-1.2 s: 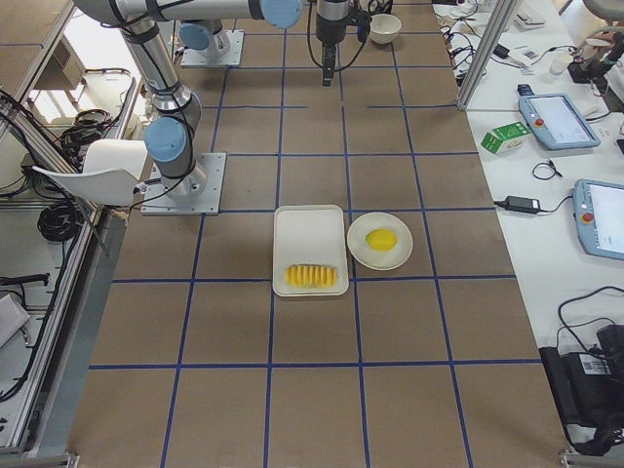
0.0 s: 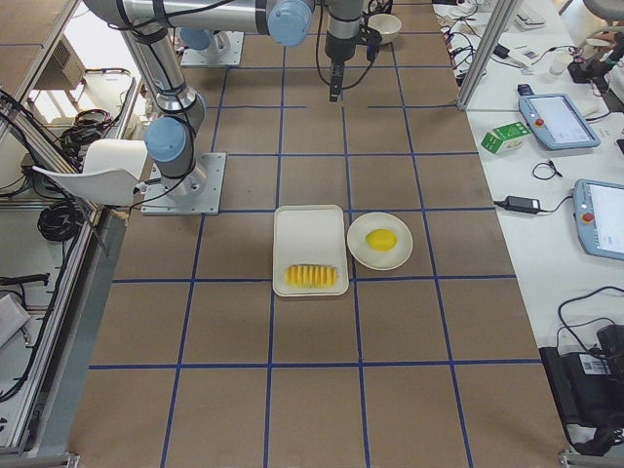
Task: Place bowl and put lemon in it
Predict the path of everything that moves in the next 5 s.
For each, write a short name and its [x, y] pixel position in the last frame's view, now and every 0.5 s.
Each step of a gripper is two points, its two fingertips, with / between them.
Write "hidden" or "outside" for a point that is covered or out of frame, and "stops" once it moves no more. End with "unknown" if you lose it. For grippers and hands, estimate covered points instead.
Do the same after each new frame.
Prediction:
yellow lemon: [381, 239] [381, 239] [381, 239] [381, 239] [381, 239] [381, 238] [380, 237] [378, 218] [374, 184] [370, 147] [367, 126]
robot's left gripper: outside outside [377, 3]/[378, 13] [386, 12]/[386, 18] [385, 19]/[385, 24] [384, 22]/[384, 24] [384, 22]/[384, 22] [383, 20]/[383, 20] [377, 20]/[377, 20] [369, 41]/[369, 41] [363, 77]/[363, 77]
robot's right gripper: [336, 81]/[334, 102] [350, 118]/[346, 141] [369, 174]/[371, 198] [377, 213]/[381, 237] [380, 226]/[383, 250] [382, 232]/[385, 254] [382, 233]/[384, 248] [379, 213]/[381, 228] [377, 179]/[380, 194] [370, 134]/[373, 146] [364, 106]/[366, 118]

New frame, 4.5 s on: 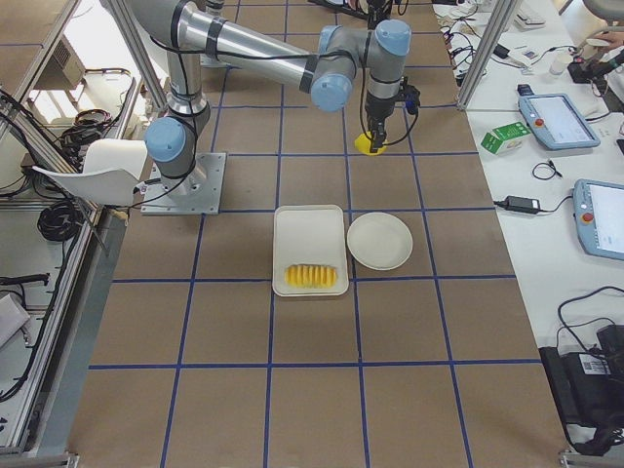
yellow lemon: [370, 144] [366, 125] [363, 106] [362, 96] [361, 93] [359, 86] [354, 82] [349, 85] [348, 90] [348, 95] [348, 96]
robot's left gripper: [369, 44]/[369, 44] [362, 79]/[362, 79] [352, 83]/[352, 83] [348, 86]/[348, 86] [354, 64]/[356, 73] [347, 19]/[349, 30] outside/[339, 7] outside/[335, 6] outside stops
robot's right gripper: [370, 130]/[372, 143] [364, 106]/[366, 117] [362, 95]/[364, 107] [362, 91]/[363, 104] [362, 91]/[363, 103] [362, 85]/[363, 97] [353, 79]/[353, 90] [346, 83]/[345, 93] [345, 89]/[345, 99] [351, 81]/[350, 96] [357, 75]/[354, 93]

